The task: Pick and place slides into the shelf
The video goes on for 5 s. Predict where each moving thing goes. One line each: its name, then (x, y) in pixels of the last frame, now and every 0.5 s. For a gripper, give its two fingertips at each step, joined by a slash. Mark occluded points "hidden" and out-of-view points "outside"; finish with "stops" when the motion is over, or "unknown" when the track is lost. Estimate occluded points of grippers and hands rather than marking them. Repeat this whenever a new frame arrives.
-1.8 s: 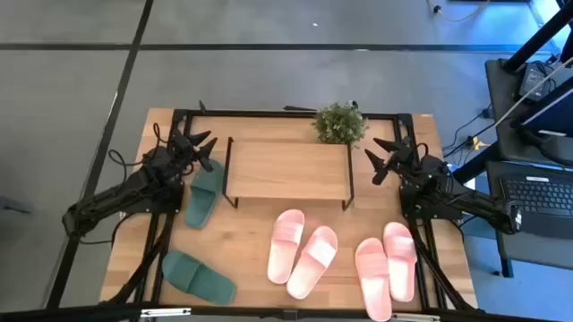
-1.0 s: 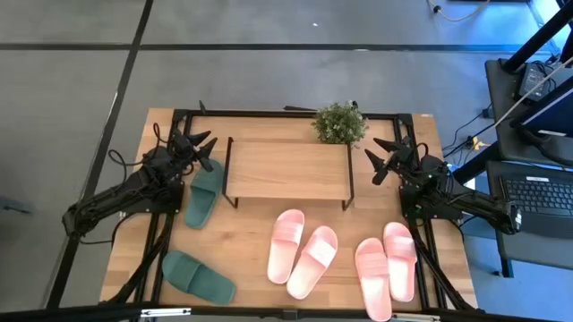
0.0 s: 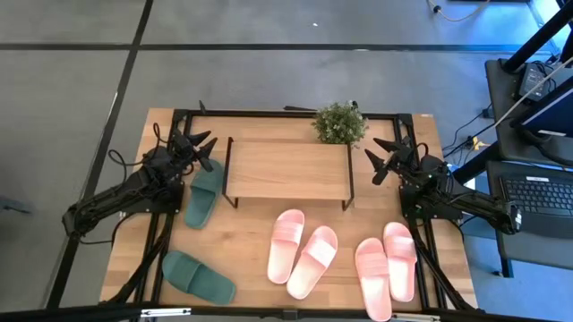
robot's right gripper: (365, 149)/(373, 139) (365, 149)/(373, 139) (367, 146)/(375, 136) (368, 146)/(375, 136) (378, 146)/(384, 132) (382, 145)/(387, 128) (361, 156)/(361, 137) (369, 219)/(367, 205) (383, 258)/(390, 244) (391, 277)/(398, 261) (396, 263)/(400, 248)

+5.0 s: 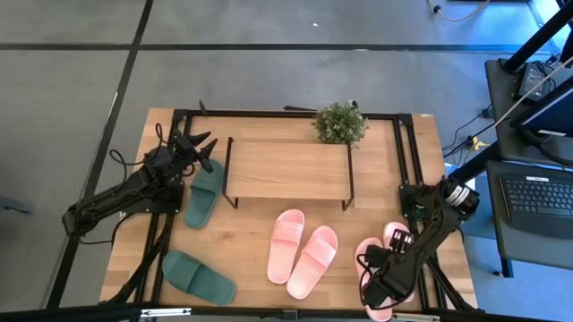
pink slide sandal: (400, 261) (399, 260) (399, 259) (398, 266) (378, 274) (334, 236) (315, 176) (311, 153) (305, 155) stops
robot's right gripper: (396, 263)/(400, 248) (400, 252)/(406, 239) (401, 246)/(402, 242) (404, 251)/(404, 251) (384, 257)/(384, 257) (330, 225)/(330, 225) (314, 153)/(314, 152) (313, 132)/(313, 131) (301, 144)/(302, 143) stops

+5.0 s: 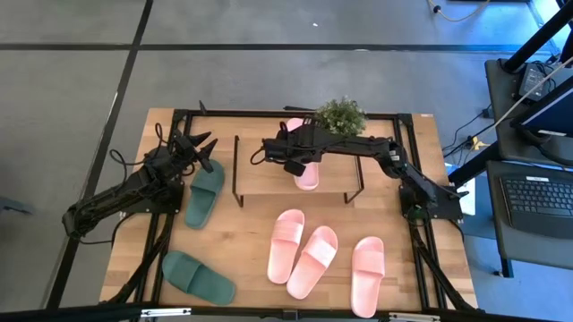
robot's right gripper: (303, 142)/(303, 141) (302, 143)/(303, 141) (301, 146)/(304, 139) (301, 147)/(304, 140) (300, 149)/(303, 142) stops

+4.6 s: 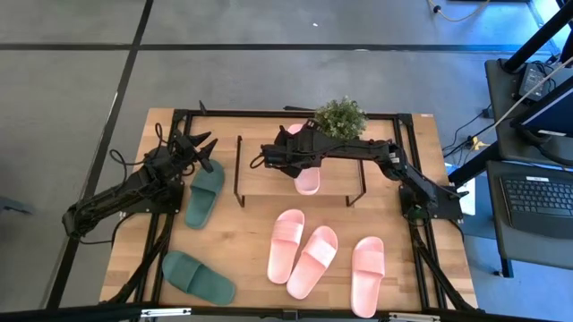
pink slide sandal: (367, 276) (367, 276) (367, 276) (367, 276) (367, 276) (367, 276) (367, 276) (368, 275) (367, 271) (365, 279) (337, 260)
robot's right gripper: (297, 151)/(307, 134) (298, 154)/(309, 136) (313, 217)/(315, 193) (322, 261)/(324, 237) (334, 271)/(343, 251) (353, 275)/(359, 254) (364, 283)/(372, 263) (373, 271)/(381, 252) (372, 266)/(379, 250) (377, 260)/(377, 259) (342, 261)/(342, 260)

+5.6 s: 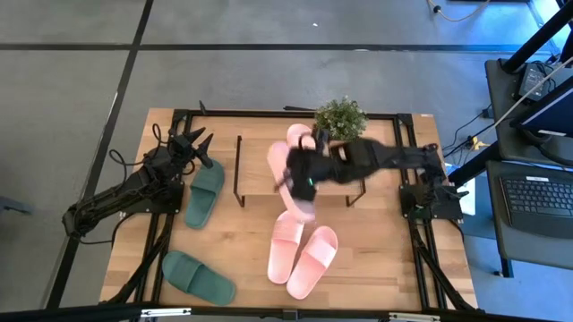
pink slide sandal: (291, 182) (274, 149) (271, 145) (273, 147) (275, 149) (277, 149) (278, 153) (276, 152) (277, 154) (278, 157) (278, 158)
robot's right gripper: (295, 161)/(295, 161) (277, 127)/(277, 126) (274, 126)/(275, 125) (275, 129)/(275, 129) (278, 131)/(278, 131) (279, 133)/(279, 132) (279, 137)/(279, 136) (280, 135)/(280, 134) (282, 135)/(282, 134) (281, 139)/(281, 138) (281, 142)/(281, 142)

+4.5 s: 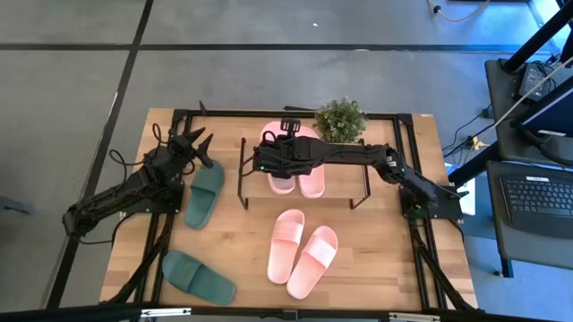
robot's right gripper: (281, 139)/(281, 138) (281, 142)/(281, 142) (281, 145)/(281, 141) (281, 147)/(282, 139) (280, 148)/(281, 140) (277, 155)/(279, 147) (277, 154)/(280, 146) (277, 159)/(280, 151) (277, 161)/(280, 150) (276, 165)/(281, 147) (276, 167)/(280, 149)

